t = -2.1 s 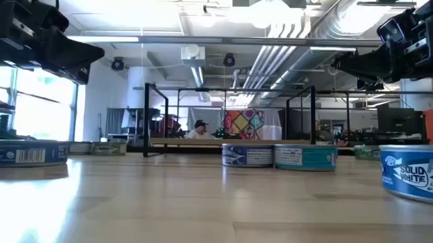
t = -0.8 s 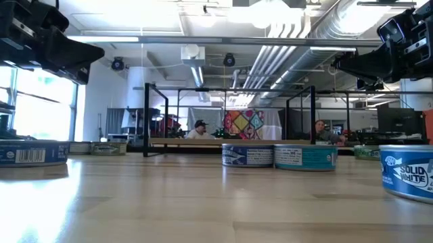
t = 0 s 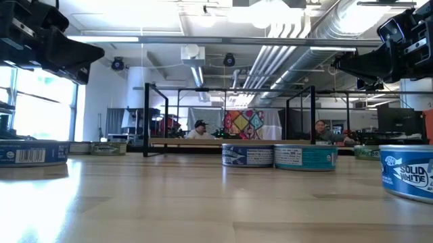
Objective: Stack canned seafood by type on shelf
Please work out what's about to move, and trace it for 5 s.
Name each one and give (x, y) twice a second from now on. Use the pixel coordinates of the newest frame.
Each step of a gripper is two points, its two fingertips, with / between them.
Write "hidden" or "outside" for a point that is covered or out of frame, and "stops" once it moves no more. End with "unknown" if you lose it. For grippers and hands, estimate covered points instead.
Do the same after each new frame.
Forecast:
dark blue tuna can: (248, 155) (248, 155) (248, 155) (248, 155) (248, 155) (248, 155) (244, 155) (247, 149) (244, 151) (242, 153) (239, 154)
robot's left gripper: (103, 54)/(103, 54) (104, 48)/(104, 48) (104, 44)/(104, 44) (105, 39)/(105, 39) (105, 31)/(105, 31) (99, 18)/(99, 18) (99, 26)/(99, 26) (111, 53)/(111, 53) (123, 60)/(123, 60) (129, 65)/(129, 65) (130, 68)/(130, 68)
robot's right gripper: (340, 66)/(339, 67) (337, 68)/(336, 69) (333, 42)/(333, 44) (314, 22)/(313, 24) (280, 84)/(275, 88) (234, 140)/(232, 135) (245, 155)/(245, 155) (246, 135)/(246, 135) (244, 123)/(244, 123) (240, 138)/(240, 137) (231, 153)/(230, 145)

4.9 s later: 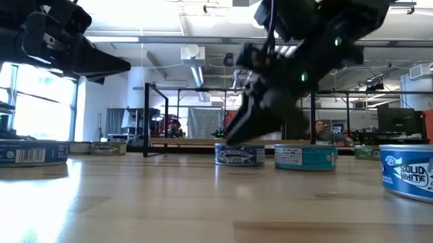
dark blue tuna can: (239, 155) (235, 154) (238, 143) (244, 129) (251, 123) (260, 130) (266, 134) (270, 134) (277, 134) stops
robot's right gripper: (229, 145)/(227, 137) (237, 164)/(237, 163) (239, 130)/(239, 130) (236, 91)/(236, 91) (255, 121)/(255, 121) (256, 119)/(256, 119) (254, 122)/(254, 122) (269, 131)/(269, 131) (277, 130)/(277, 130) (255, 112)/(255, 112) (306, 106)/(306, 106)

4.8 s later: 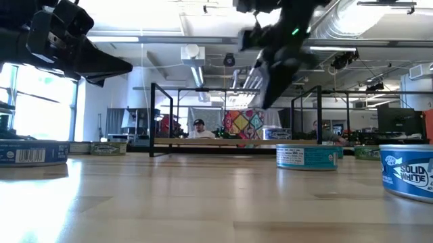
dark blue tuna can: (277, 134) (277, 134) (277, 134) (277, 134) (277, 134) (275, 134) (274, 134) (269, 134) (262, 134) stops
black-framed wooden shelf: (235, 122) (235, 122) (235, 122) (235, 122) (235, 122) (234, 122) (232, 122) (226, 122) (217, 122) stops
robot's left gripper: (131, 68)/(131, 68) (132, 65)/(132, 65) (134, 52)/(134, 52) (134, 52)/(134, 52) (134, 52)/(134, 52) (134, 52)/(134, 52) (134, 53)/(134, 53) (134, 54)/(134, 54) (133, 58)/(133, 58) stops
robot's right gripper: (267, 108)/(267, 108) (354, 123)/(354, 123) (374, 125)/(374, 125) outside/(423, 78) (352, 94)/(354, 89) (300, 80)/(314, 81) (291, 98)/(305, 100) (275, 108)/(289, 111) (274, 83)/(288, 87) (316, 67)/(327, 72) (362, 131)/(372, 129)

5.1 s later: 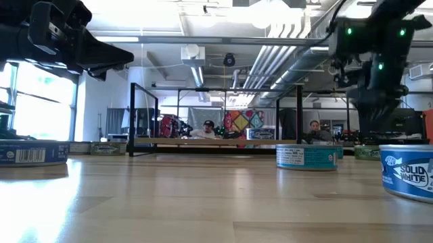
teal seafood can: (306, 157) (306, 157) (306, 157) (306, 157) (306, 157) (306, 157) (301, 157) (300, 157) (300, 157) (287, 158) (277, 159)
green seafood can: (369, 153) (369, 153) (370, 149) (370, 152) (370, 153) (361, 154) (352, 156) (350, 157) (349, 157) (310, 156) hidden
robot's left gripper: (133, 58)/(133, 58) (133, 58)/(133, 58) (133, 58)/(133, 58) (133, 57)/(133, 57) (133, 57)/(133, 57) (132, 57)/(132, 57) (129, 52)/(129, 52) (148, 31)/(148, 31) (176, 34)/(176, 34) (181, 66)/(181, 66) (203, 123)/(203, 123)
robot's right gripper: (364, 136)/(374, 131) (371, 151)/(378, 142) (381, 161)/(383, 158) (392, 159)/(393, 159) (376, 141)/(377, 140) (358, 149)/(359, 149) (317, 132)/(318, 133) (375, 118)/(374, 116) (377, 158)/(359, 152) (321, 154)/(310, 147) (284, 168)/(282, 162)

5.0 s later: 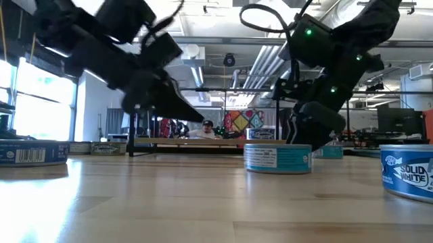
teal seafood can: (277, 159) (269, 159) (261, 159) stops
green seafood can: hidden hidden (231, 144) (236, 148) (241, 152) (244, 154) hidden hidden hidden hidden (217, 115)
robot's left gripper: (203, 123)/(203, 123) (208, 156)/(207, 162) (212, 155)/(211, 160) (213, 155)/(212, 160) (196, 164)/(194, 169) (224, 129)/(222, 134) (238, 139)/(233, 147) (238, 161)/(236, 165) (219, 145)/(219, 145) (211, 98)/(211, 98) (215, 107)/(215, 107)
robot's right gripper: (284, 168)/(282, 162) (248, 164)/(253, 160) (243, 141)/(250, 144) (215, 102)/(226, 110) (218, 125)/(228, 128) (258, 98)/(267, 98) (278, 82)/(289, 84) (275, 84)/(288, 85) (274, 83)/(289, 87) (273, 98)/(288, 98) (269, 104)/(285, 104)

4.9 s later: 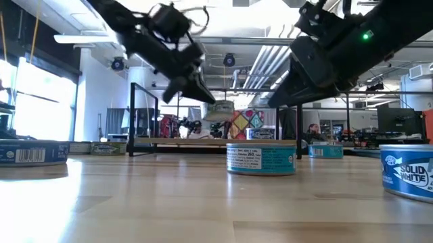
green seafood can: (217, 111) (215, 133) stops
robot's left gripper: (214, 102)/(214, 102) (210, 127)/(210, 127) (208, 112)/(208, 115) (189, 73)/(188, 72) (122, 49)/(122, 49) (87, 94)/(87, 94) (101, 95)/(101, 95) (104, 85)/(104, 85) (89, 98)/(92, 99) (86, 100)/(94, 103) (85, 101)/(94, 104)
robot's right gripper: (270, 104)/(287, 104) (266, 105)/(283, 105) (266, 105)/(283, 105) (237, 87)/(250, 92) (203, 60)/(215, 73) (204, 67)/(216, 77) (203, 73)/(215, 82) (204, 75)/(216, 84) (237, 108)/(245, 108) (261, 92)/(268, 93) (229, 89)/(239, 89)

